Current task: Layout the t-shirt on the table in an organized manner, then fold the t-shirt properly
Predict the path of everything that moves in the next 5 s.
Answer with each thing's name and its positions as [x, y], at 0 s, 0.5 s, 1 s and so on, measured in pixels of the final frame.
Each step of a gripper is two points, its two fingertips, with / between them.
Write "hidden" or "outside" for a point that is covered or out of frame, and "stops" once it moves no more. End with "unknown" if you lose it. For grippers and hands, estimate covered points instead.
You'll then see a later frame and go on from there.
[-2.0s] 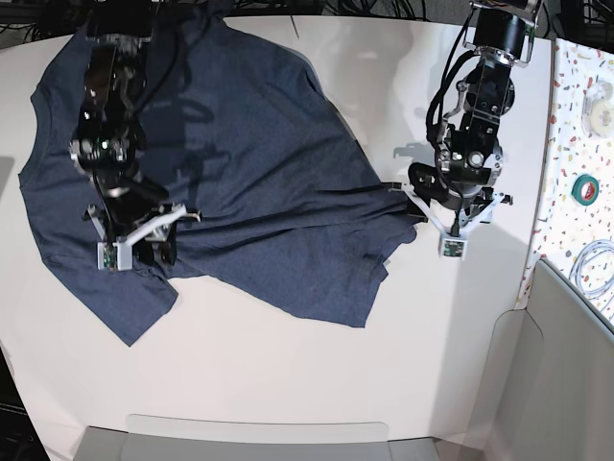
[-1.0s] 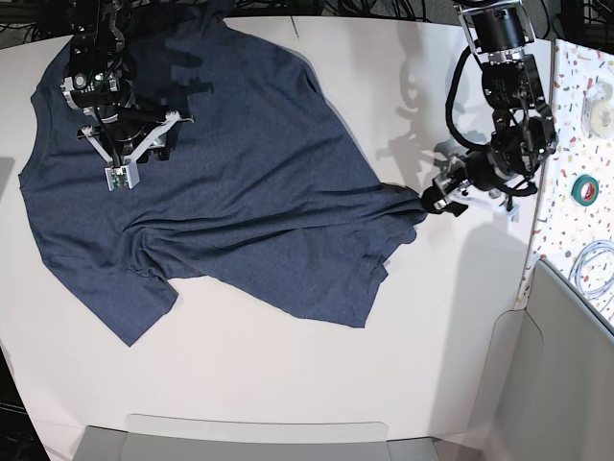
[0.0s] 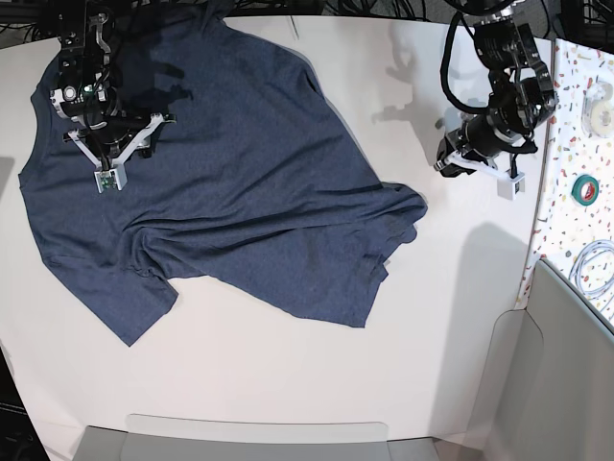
dark blue t-shirt: [205, 177] [205, 177] [205, 178] [203, 183] [203, 186] [198, 188] [198, 188] [198, 188] [198, 188] [198, 189] [202, 193]
robot's left gripper: [437, 173]/[437, 173] [443, 165]/[443, 165] [447, 166]/[447, 166] [454, 167]/[454, 167] [455, 158]/[455, 158] [462, 164]/[462, 164] [355, 257]/[355, 257] [304, 284]/[304, 284] [323, 288]/[323, 288] [341, 303]/[341, 303] [346, 275]/[346, 275]
robot's right gripper: [151, 144]/[135, 146] [71, 134]/[71, 134] [70, 143]/[70, 143] [73, 207]/[73, 207] [80, 230]/[80, 230] [52, 195]/[52, 195] [52, 193]/[52, 193] [52, 189]/[52, 189] [55, 189]/[55, 189] stops

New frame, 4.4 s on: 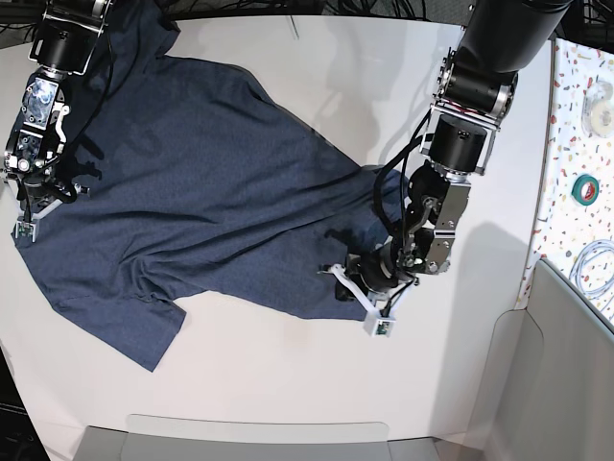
dark blue t-shirt: [198, 188] [202, 192] [206, 196] [208, 198] [209, 198] [206, 197] [193, 190] [182, 185] stops
robot's left gripper: [332, 293]/[332, 293] [347, 275]/[347, 275] [413, 282]/[413, 282] [454, 281]/[454, 281] [498, 258]/[481, 265] [532, 218]/[515, 226] [526, 210]/[510, 218] [512, 193]/[495, 201] [510, 151]/[498, 162] [512, 144]/[501, 155] [513, 145]/[501, 156]
robot's right gripper: [57, 189]/[57, 189] [57, 189]/[57, 189] [57, 188]/[57, 188] [57, 188]/[57, 188] [87, 213]/[75, 210] [84, 178]/[71, 175] [42, 121]/[30, 118] [74, 198]/[59, 194] [302, 185]/[286, 194] [307, 159]/[297, 170] [321, 168]/[309, 179]

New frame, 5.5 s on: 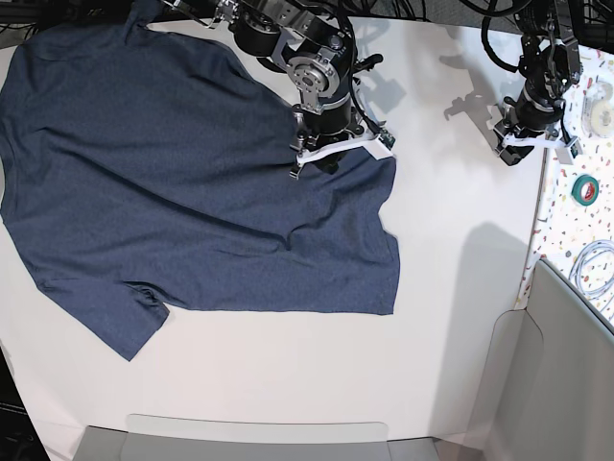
dark blue t-shirt: [180, 185] [180, 185] [180, 185] [179, 186] [167, 187] [163, 186] stops
robot's left gripper: [513, 145]/[501, 156] [513, 144]/[501, 155] [516, 146]/[505, 158] [516, 146]/[505, 158] [517, 152]/[506, 164] [506, 153]/[494, 164] [504, 154]/[492, 165] [504, 154]/[492, 164] [503, 153]/[491, 164] [503, 152]/[491, 162] [494, 151]/[481, 160]
robot's right gripper: [326, 152]/[318, 164] [342, 144]/[324, 170] [337, 134]/[324, 161] [327, 164]/[326, 165] [253, 185]/[252, 186] [191, 169]/[190, 169] [222, 173]/[214, 174] [253, 192]/[224, 199] [252, 215]/[232, 221] [178, 231]/[177, 231] [197, 200]/[191, 201]

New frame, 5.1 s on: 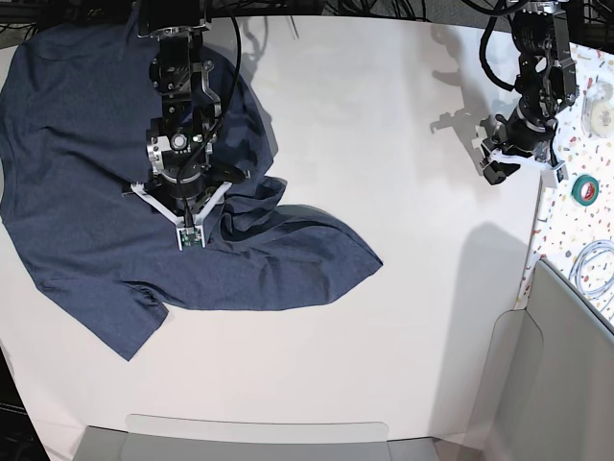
robot's left gripper: [491, 151]/[478, 160] [454, 150]/[439, 157] [365, 144]/[348, 145] [331, 173]/[311, 171] [309, 191]/[288, 185] [304, 191]/[283, 182] [296, 178]/[276, 166] [285, 191]/[266, 179] [280, 193]/[260, 182] [282, 196]/[263, 186] [283, 193]/[283, 193]
robot's right gripper: [203, 198]/[183, 200] [177, 214]/[142, 212] [120, 173]/[89, 165] [120, 137]/[90, 131] [121, 138]/[91, 133] stops

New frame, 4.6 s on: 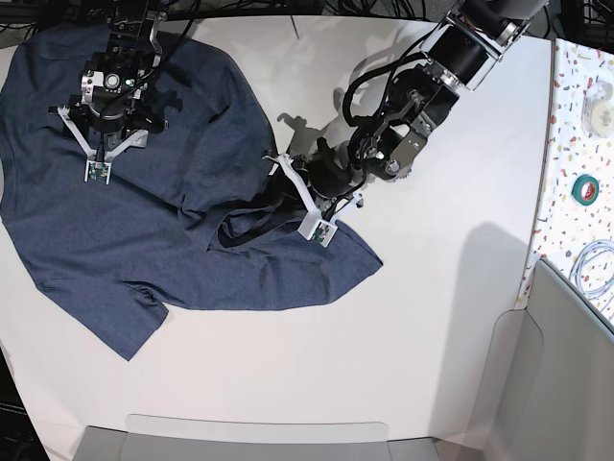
dark blue t-shirt: [159, 185] [165, 184] [173, 182] [185, 175] [193, 172] [202, 171] [210, 171] stops
robot's left gripper: [276, 201]/[264, 195] [305, 200]/[305, 200] [377, 180]/[377, 180] [415, 107]/[414, 107] [411, 57]/[410, 57] [437, 76]/[436, 76] [458, 105]/[457, 105] [458, 80]/[458, 80] [495, 148]/[478, 149] [382, 252]/[381, 252] [356, 276]/[354, 276]
robot's right gripper: [126, 137]/[95, 132] [125, 139]/[95, 133] [126, 145]/[96, 139] [125, 150]/[95, 145] [128, 158]/[98, 152] [127, 161]/[97, 155] [128, 161]/[98, 155] [129, 159]/[100, 154] [130, 155]/[101, 149] [129, 151]/[99, 145] [157, 136]/[125, 134]

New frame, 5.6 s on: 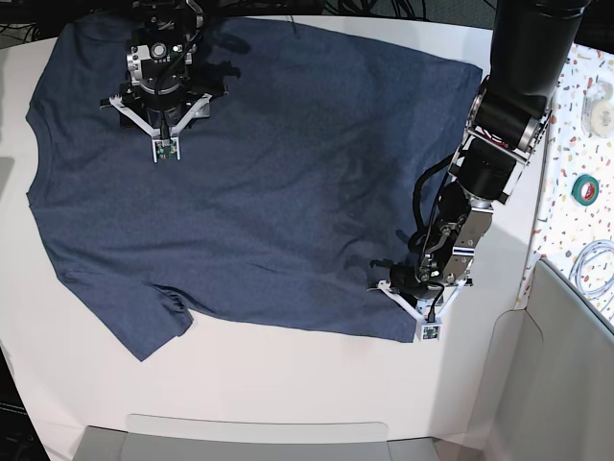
dark blue t-shirt: [242, 179] [243, 179] [244, 179] [244, 179] [234, 183] [232, 208] [245, 223] stops
robot's left gripper: [409, 298]/[407, 298] [430, 303]/[421, 306] [418, 279]/[405, 281] [390, 203]/[381, 201] [398, 198]/[389, 196] [417, 232]/[408, 232] [437, 256]/[428, 257] [437, 273]/[416, 272] [481, 199]/[460, 201] [479, 187]/[458, 188] [478, 182]/[457, 183]
robot's right gripper: [186, 115]/[153, 117] [184, 125]/[152, 127] [120, 173]/[119, 173] [77, 132]/[77, 132] [63, 169]/[63, 169] [81, 226]/[81, 226] [96, 243]/[96, 243] [93, 250]/[80, 245] [48, 117]/[42, 107] [75, 109]/[71, 99] [99, 105]/[94, 97]

